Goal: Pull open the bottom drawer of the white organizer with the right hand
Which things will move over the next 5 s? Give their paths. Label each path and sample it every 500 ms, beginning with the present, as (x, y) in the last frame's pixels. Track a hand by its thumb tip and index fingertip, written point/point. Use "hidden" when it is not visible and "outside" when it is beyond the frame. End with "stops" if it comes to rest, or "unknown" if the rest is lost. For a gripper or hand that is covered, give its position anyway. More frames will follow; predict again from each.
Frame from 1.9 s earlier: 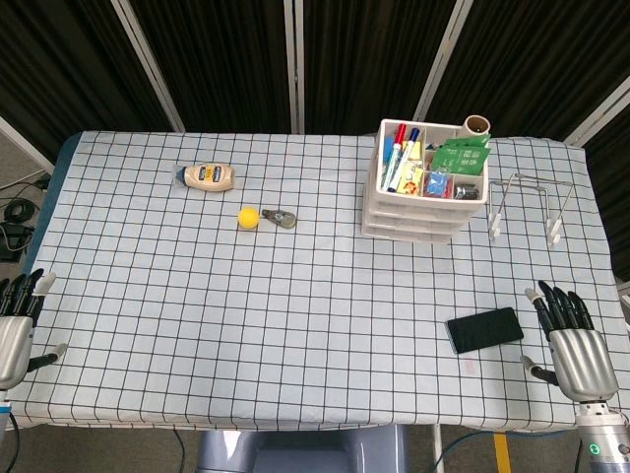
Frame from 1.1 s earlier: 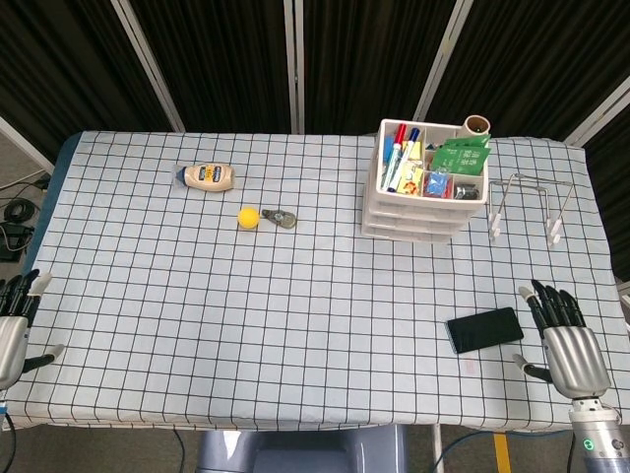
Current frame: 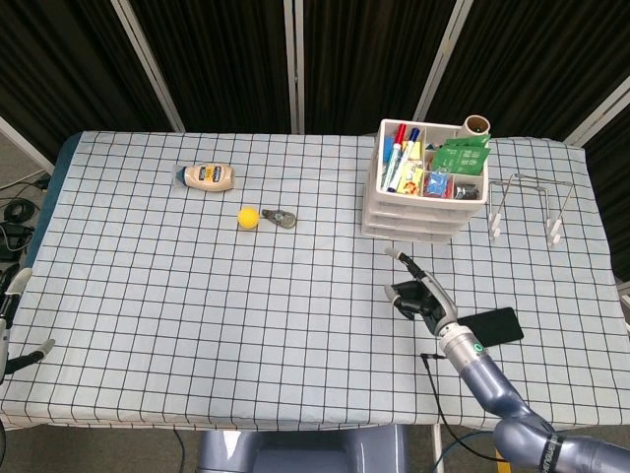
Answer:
white organizer: (424, 182) (424, 182) (424, 182) (424, 182) (424, 182) (424, 182) (423, 182) (419, 183) (417, 184) (415, 186) (410, 187)
clear plastic drawer: (409, 213) (409, 213) (409, 213) (409, 213) (409, 213) (409, 213) (409, 213) (405, 216) (402, 220) (399, 227) (393, 237)
left robot hand: (53, 341)/(30, 269) (55, 341)/(33, 269) (56, 342)/(34, 270) (57, 345)/(37, 273) (58, 347)/(41, 275) (59, 347)/(40, 276) (61, 350)/(45, 278) (63, 352)/(49, 279) (64, 353)/(52, 280) stops
right robot hand: (387, 287)/(387, 250) (396, 258)/(400, 231) (394, 255)/(402, 231) (396, 252)/(409, 227) (399, 250)/(414, 226) (400, 252)/(410, 227) (393, 248)/(405, 227) (387, 248)/(398, 229) (383, 256)/(393, 237) (380, 268)/(388, 249) (376, 281)/(381, 260)

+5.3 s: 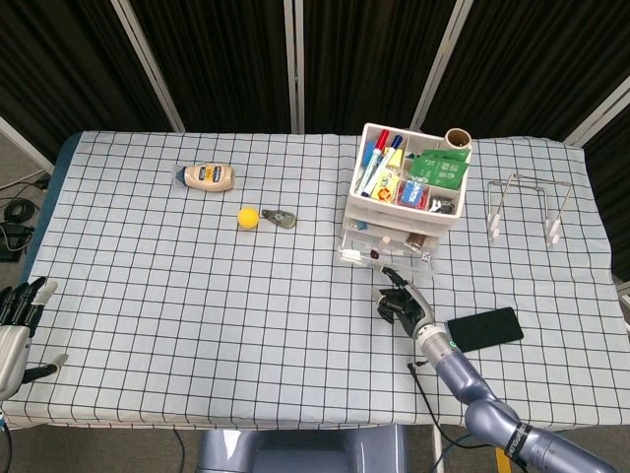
clear plastic drawer: (390, 243) (384, 252) (383, 253) (383, 253) (383, 253) (383, 253) (382, 256) (381, 261) stops
small whitish cylinder: (385, 241) (379, 251) (378, 252) (378, 252) (378, 252) (378, 252) (378, 255) (377, 260) stops
left robot hand: (66, 356)/(56, 283) (66, 356)/(56, 283) (66, 356)/(56, 284) (65, 356)/(55, 283) (64, 358)/(53, 285) (64, 358)/(52, 285) (64, 358)/(53, 285) (65, 359)/(54, 285) (64, 358)/(51, 285) (59, 351)/(43, 279) (55, 342)/(36, 269)
right robot hand: (374, 290)/(377, 266) (370, 304)/(366, 278) (367, 311)/(360, 284) (365, 319)/(358, 277) (384, 305)/(381, 263) (397, 297)/(400, 261) (396, 299)/(397, 271) (396, 304)/(396, 279) (391, 308)/(390, 273) (384, 297)/(380, 255) (379, 279)/(370, 236)

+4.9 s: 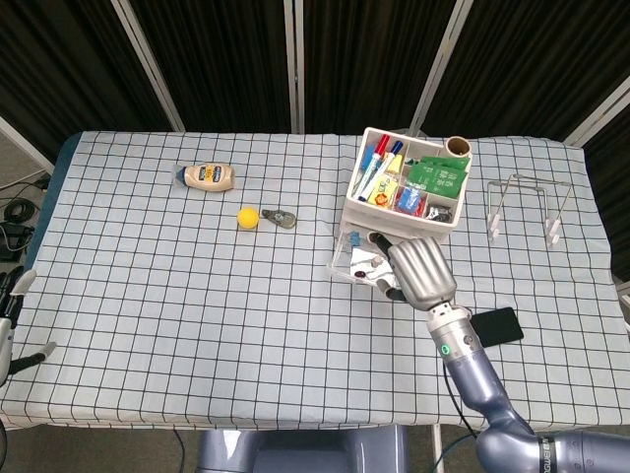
left robot hand: (54, 343)/(34, 271) (58, 337)/(44, 263) (61, 329)/(52, 253) (59, 325)/(52, 247) (55, 325)/(48, 247) (55, 326)/(47, 248) (57, 330)/(51, 252) (58, 335)/(53, 257) (61, 336)/(57, 259) (64, 337)/(61, 259) (66, 337)/(64, 259)
right robot hand: (379, 281)/(371, 236) (381, 273)/(365, 234) (389, 270)/(370, 230) (378, 272)/(357, 238) (380, 268)/(358, 236) (383, 269)/(362, 236) (380, 273)/(357, 241) (377, 271)/(353, 244) (380, 265)/(358, 243) (380, 264)/(361, 244) (379, 262)/(364, 246)

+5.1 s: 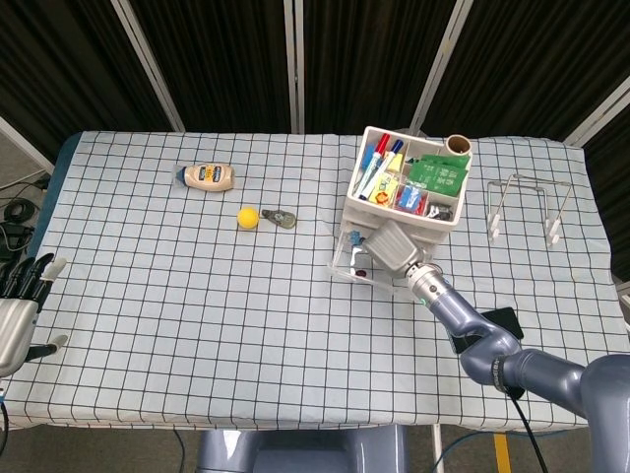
small whitish cylinder: hidden hidden hidden hidden hidden hidden hidden (525, 283) (515, 306) (504, 322) (494, 325)
left robot hand: (66, 337)/(65, 259) (67, 337)/(66, 259) (66, 336)/(65, 259) (65, 336)/(64, 259) (66, 339)/(64, 262) (69, 341)/(67, 265) (75, 344)/(73, 270) (79, 351)/(76, 279) (78, 354)/(75, 282) stops
right robot hand: (379, 262)/(364, 246) (378, 262)/(363, 246) (377, 262)/(363, 247) (378, 261)/(364, 245) (385, 259)/(372, 240) (418, 254)/(409, 235) (481, 260)/(477, 239) (526, 286)/(525, 264) (516, 309)/(513, 288) (505, 325)/(503, 304) (494, 329)/(493, 308)

